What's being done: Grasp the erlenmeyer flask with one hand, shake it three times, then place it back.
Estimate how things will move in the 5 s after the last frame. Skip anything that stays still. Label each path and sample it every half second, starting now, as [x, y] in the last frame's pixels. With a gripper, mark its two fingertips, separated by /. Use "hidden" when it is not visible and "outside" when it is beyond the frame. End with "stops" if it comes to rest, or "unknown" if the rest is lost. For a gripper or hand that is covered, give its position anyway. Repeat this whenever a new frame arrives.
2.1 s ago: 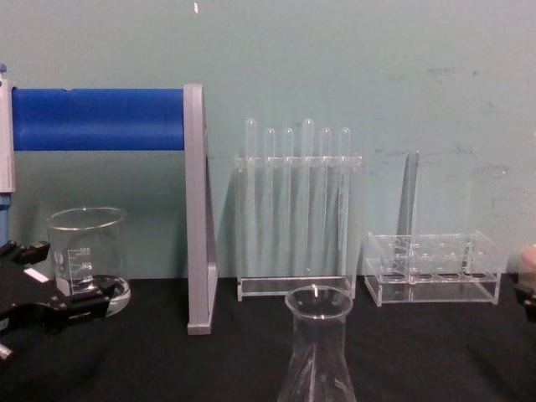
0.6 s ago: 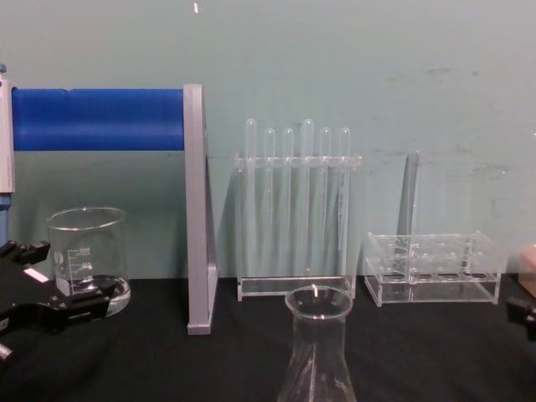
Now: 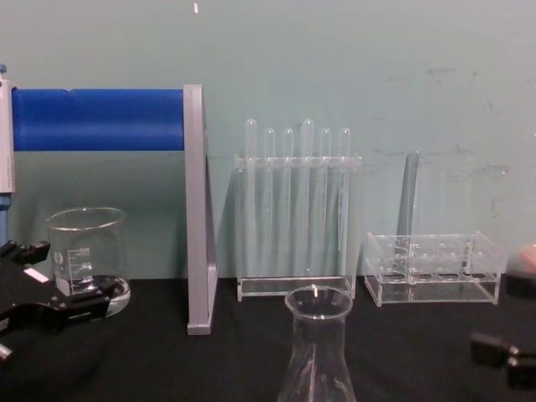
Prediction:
glass erlenmeyer flask: [317, 369] [317, 369] [317, 369] [317, 369] [317, 369] [317, 369] [317, 369] [317, 369] [317, 369] [317, 369] [335, 335]
right gripper: [475, 348]/[508, 285] [420, 379]/[446, 309] [358, 378]/[384, 316] [316, 369]/[346, 311] [295, 366]/[327, 309] [292, 368]/[323, 311] [293, 367]/[324, 311] [293, 363]/[322, 311] [296, 353]/[320, 318] [298, 350]/[320, 322] [317, 304]/[342, 280]

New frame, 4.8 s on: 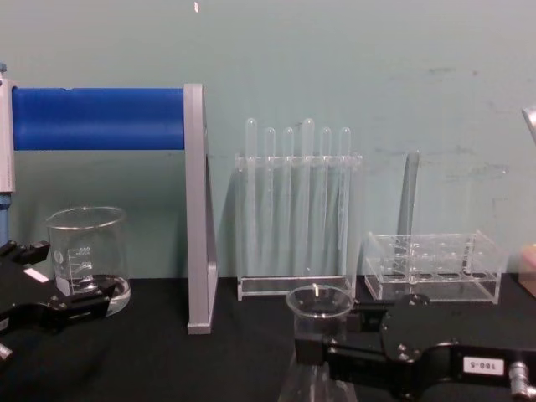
glass erlenmeyer flask: [317, 369] [360, 285] [415, 218] [430, 219] [317, 226] [396, 220] [474, 214] [524, 224] [420, 226] [326, 231] [410, 221]
right gripper: [299, 350]/[321, 322] [345, 234]/[374, 217] [404, 147]/[441, 140] [416, 151]/[456, 143] [301, 155]/[341, 146] [377, 150]/[419, 141] [453, 146]/[497, 137] [522, 147]/[529, 138] [407, 158]/[438, 146] [304, 166]/[341, 152] [390, 156]/[430, 144]

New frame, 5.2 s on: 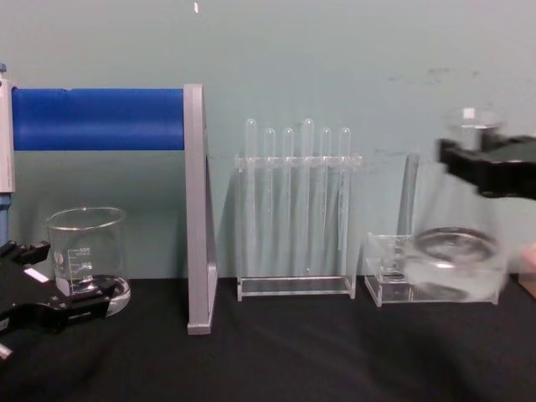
glass erlenmeyer flask: [461, 215] [411, 228] [361, 240] [346, 244] [382, 234] [512, 236] [526, 247] [431, 260] [337, 273] [334, 299] [333, 325]
right gripper: [441, 151]/[483, 140] [392, 163]/[432, 151] [342, 176]/[381, 162] [326, 180]/[364, 166] [362, 170]/[399, 157] [498, 169]/[530, 158] [525, 174]/[534, 163] [422, 191]/[443, 178] [318, 207]/[351, 193] [314, 237]/[344, 220] [314, 275]/[339, 256]

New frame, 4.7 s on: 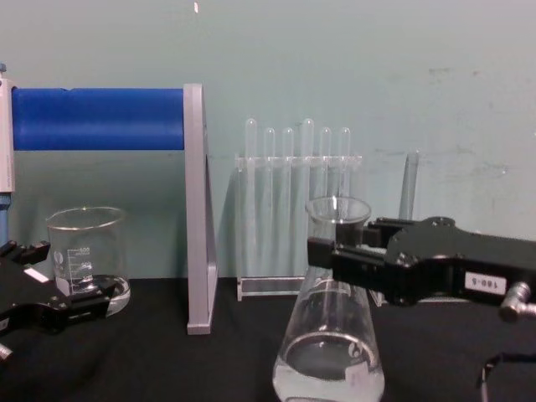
glass erlenmeyer flask: [332, 312] [334, 335] [332, 345] [328, 350] [328, 358] [331, 364] stops
right gripper: [311, 251]/[338, 234] [316, 291]/[340, 271] [314, 308]/[336, 287] [309, 317]/[331, 295] [308, 332]/[331, 307] [310, 340]/[334, 315] [312, 343]/[335, 317] [313, 343]/[336, 317] [314, 349]/[337, 321] [312, 361]/[338, 322] [308, 366]/[339, 314]

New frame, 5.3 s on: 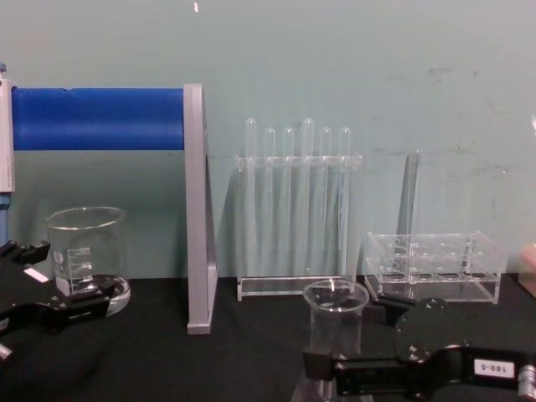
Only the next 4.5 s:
right gripper: [307, 365]/[338, 313] [307, 363]/[338, 312] [329, 384]/[364, 326] [400, 342]/[442, 299] [452, 278]/[514, 258] [439, 285]/[507, 268] [417, 320]/[482, 300] stops

